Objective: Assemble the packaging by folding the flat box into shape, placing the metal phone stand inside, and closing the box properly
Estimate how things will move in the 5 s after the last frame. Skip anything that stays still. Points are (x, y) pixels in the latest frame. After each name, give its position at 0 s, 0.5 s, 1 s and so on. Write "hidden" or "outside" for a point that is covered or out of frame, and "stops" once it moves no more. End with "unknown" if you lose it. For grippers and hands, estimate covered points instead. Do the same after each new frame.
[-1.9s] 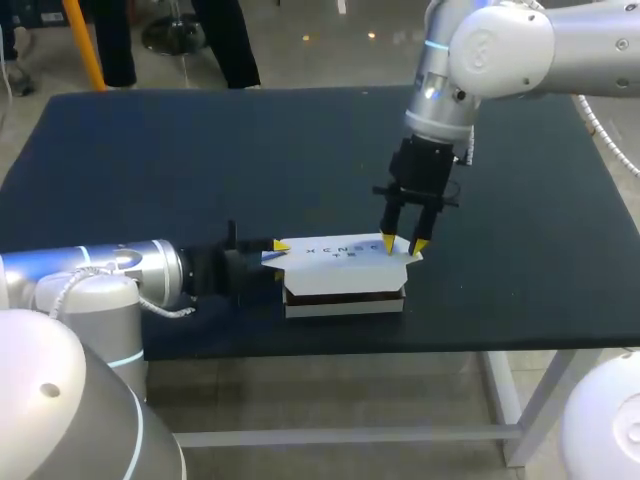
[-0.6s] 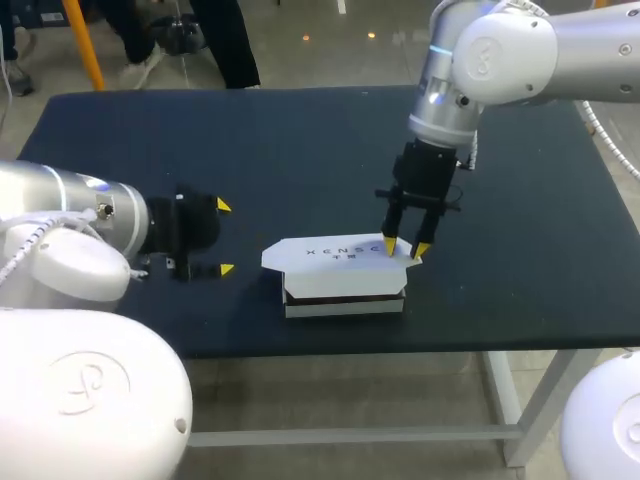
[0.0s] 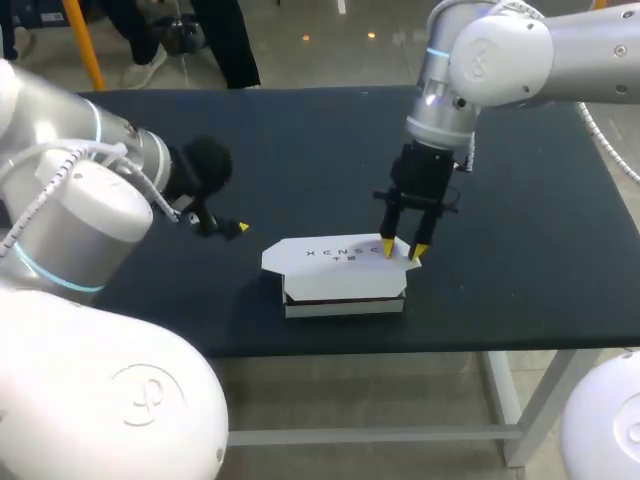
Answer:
robot's left gripper: (228, 205) (236, 197) (239, 197) (248, 209) (255, 212) (270, 233) (277, 250) (281, 257) (283, 264) stops
robot's right gripper: (404, 252) (403, 253) (405, 255) (408, 257) (407, 258) (407, 259) (406, 259) (406, 261) (404, 263) (404, 270) (406, 271)

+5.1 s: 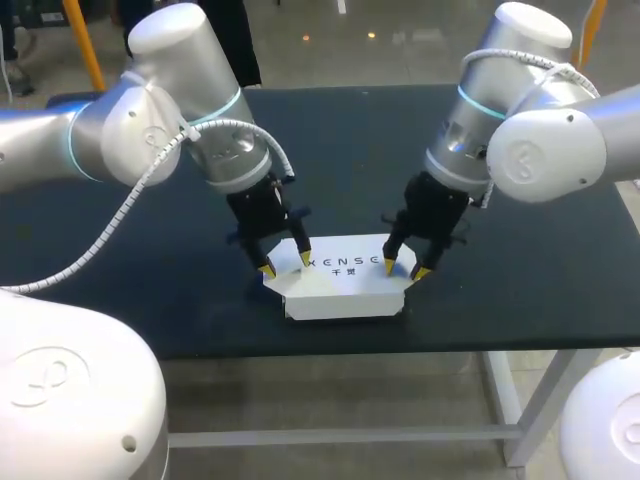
robot's left gripper: (286, 263) (286, 264) (286, 265) (286, 264) (286, 267) (285, 272) stops

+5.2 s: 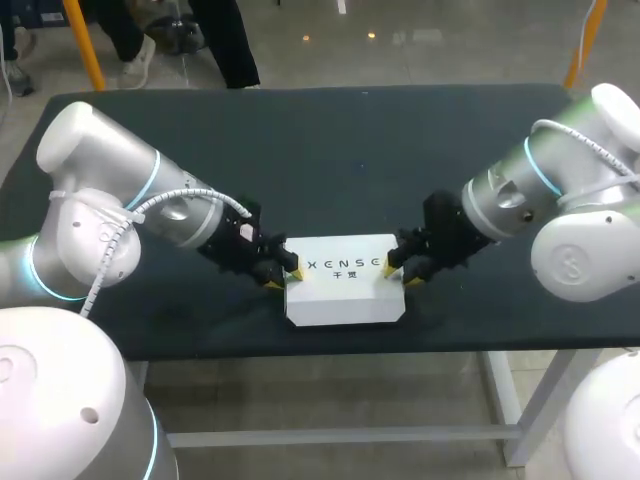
robot's right gripper: (401, 275) (400, 274) (400, 274) (400, 274) (400, 274) (400, 274) (400, 271) (399, 268) (398, 266) stops

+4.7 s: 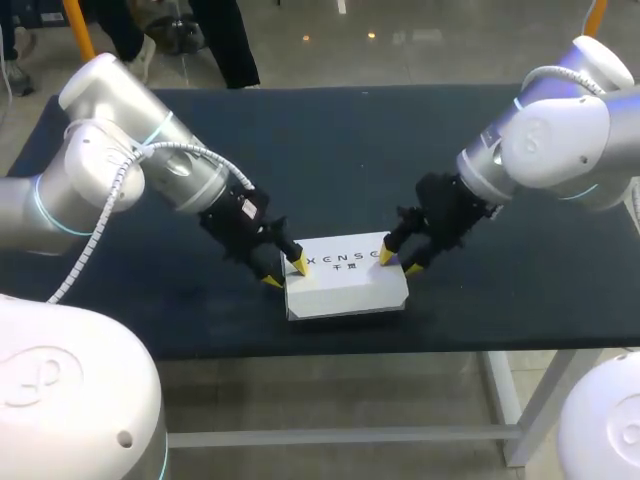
robot's left gripper: (289, 273) (289, 272) (290, 268) (290, 263) (289, 262) (288, 260) (287, 256) (287, 253) (286, 248) (284, 246) (281, 245)
robot's right gripper: (398, 264) (398, 261) (399, 258) (399, 254) (398, 252) (396, 249) (395, 246) (395, 244) (394, 242) stops

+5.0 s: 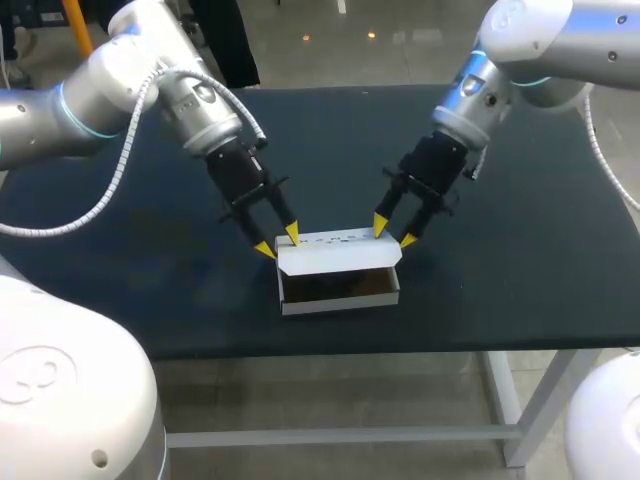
robot's left gripper: (281, 245) (280, 244) (281, 240) (281, 238) (279, 236) (278, 232) (277, 229) stops
robot's right gripper: (392, 239) (391, 238) (391, 235) (390, 233) (388, 231) (385, 228) (382, 226) stops

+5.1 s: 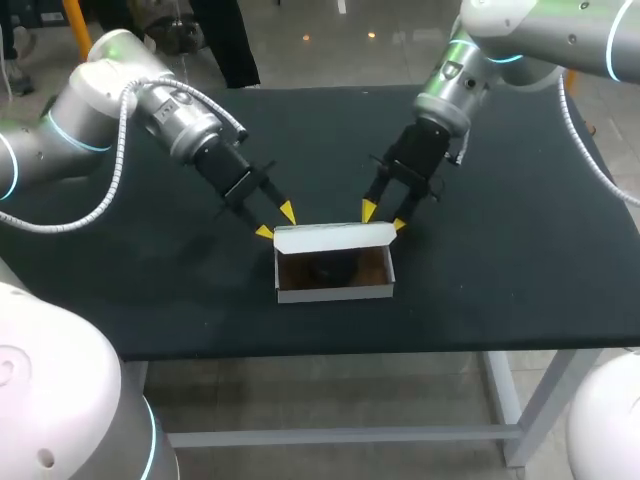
robot's left gripper: (280, 227) (279, 231) (279, 238) (277, 243) (273, 242) (265, 236) (263, 223) (271, 208) (271, 214) (289, 229) (289, 241)
robot's right gripper: (380, 226) (379, 228) (379, 234) (379, 240) stops

